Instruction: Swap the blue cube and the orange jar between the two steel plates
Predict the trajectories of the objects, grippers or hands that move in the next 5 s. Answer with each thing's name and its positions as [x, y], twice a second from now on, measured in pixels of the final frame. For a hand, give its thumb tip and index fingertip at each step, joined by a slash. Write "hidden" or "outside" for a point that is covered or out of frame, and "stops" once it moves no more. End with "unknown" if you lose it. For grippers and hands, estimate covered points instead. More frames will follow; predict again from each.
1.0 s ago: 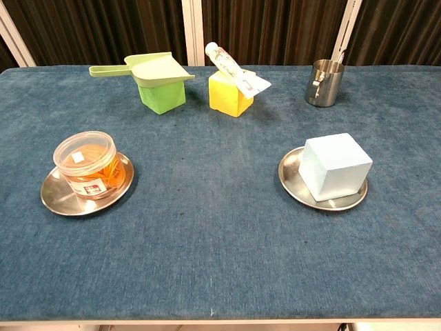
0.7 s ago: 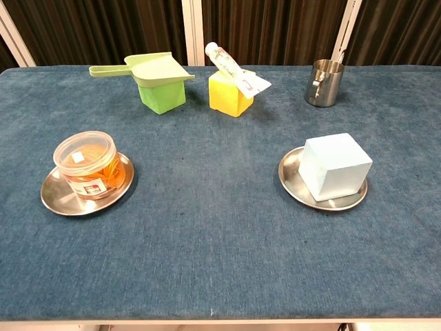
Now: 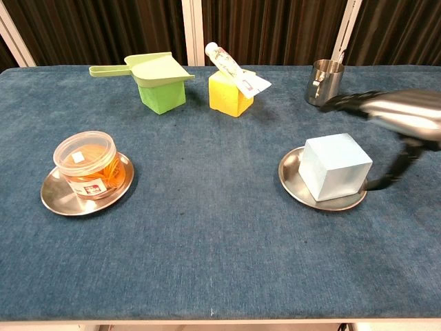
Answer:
light blue cube: [335, 166] [331, 158] [248, 127] [226, 132] stops
clear jar with orange contents: [90, 165] [90, 165] [90, 165] [90, 165] [90, 165] [90, 165] [88, 163] [166, 150] [231, 189] stops
left robot hand: outside outside outside outside outside [71, 196]/[87, 110] [99, 185]/[107, 136] [177, 178]/[185, 114] [231, 230]/[256, 145] [259, 143]/[265, 43] [240, 150]/[234, 84]
right robot hand: [365, 187]/[320, 108] [336, 175]/[312, 127] [252, 144]/[236, 94] [261, 151]/[229, 81] [309, 152]/[270, 66] outside outside outside outside outside outside

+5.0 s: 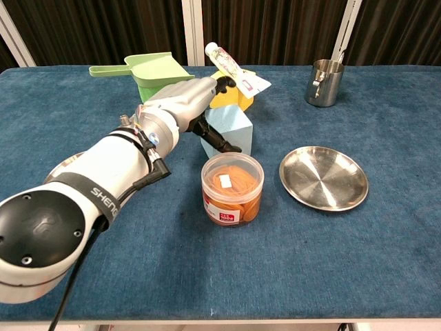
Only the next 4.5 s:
light blue cube: [226, 134] [229, 114] [130, 121] [69, 148] [65, 170] stops
clear jar with orange contents: [232, 188] [232, 188] [232, 188] [232, 188] [232, 188] [237, 183] [262, 167] [340, 136] [335, 166] [335, 166]
left robot hand: [240, 150]/[234, 84] [232, 133]/[225, 79] [127, 141]/[127, 88] [57, 168]/[68, 104] [43, 185]/[66, 103] outside outside outside outside outside
right robot hand: outside outside outside outside [407, 181]/[370, 103] [280, 212]/[240, 138] [244, 194]/[231, 158] [322, 159]/[309, 128] [333, 204]/[290, 134] outside

